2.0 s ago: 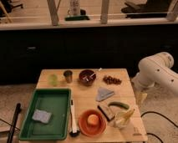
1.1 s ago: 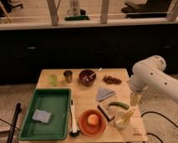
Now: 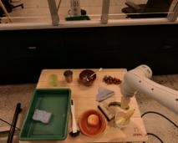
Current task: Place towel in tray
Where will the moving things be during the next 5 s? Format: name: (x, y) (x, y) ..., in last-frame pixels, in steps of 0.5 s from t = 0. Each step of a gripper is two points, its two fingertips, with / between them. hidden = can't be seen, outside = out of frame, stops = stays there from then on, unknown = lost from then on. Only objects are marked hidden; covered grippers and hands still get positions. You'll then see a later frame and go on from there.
robot's right gripper: (123, 108)/(120, 89) (120, 108)/(117, 90) (118, 108)/(115, 90) (116, 108)/(113, 90) (116, 108)/(113, 91) (115, 107)/(111, 91) (113, 106)/(105, 90) (111, 104)/(103, 88) (109, 101)/(101, 87) (108, 100)/(100, 88) (106, 97)/(103, 92)

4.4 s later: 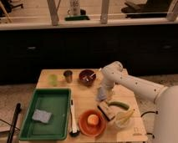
gray folded towel: (105, 94) (102, 93) (100, 92) (98, 92) (95, 91) (93, 90) (90, 90) (88, 89) (84, 91) (80, 93) (76, 95)
robot's right gripper: (108, 101)/(100, 87) (106, 98)/(102, 92) (105, 95)/(104, 94) (107, 90)/(106, 89) (106, 86)/(105, 85) (101, 86)/(101, 85) (95, 87)/(94, 86) (88, 89)/(88, 88) (84, 91)/(83, 90) (78, 93)/(77, 92) (72, 95)/(71, 94)

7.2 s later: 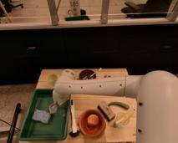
gray folded towel: (57, 105) (55, 106) (55, 107) (54, 105) (53, 102) (52, 101) (53, 102) (56, 105) stops
robot's right gripper: (57, 104)/(56, 103) (56, 107)/(53, 104) (56, 109)/(52, 105) (54, 106)/(53, 105) (53, 103)/(52, 102) (54, 103)/(49, 100) (59, 106)/(46, 98) (61, 107)/(46, 98) (62, 108)/(47, 98) (63, 108)/(48, 99) (63, 108)/(48, 99)

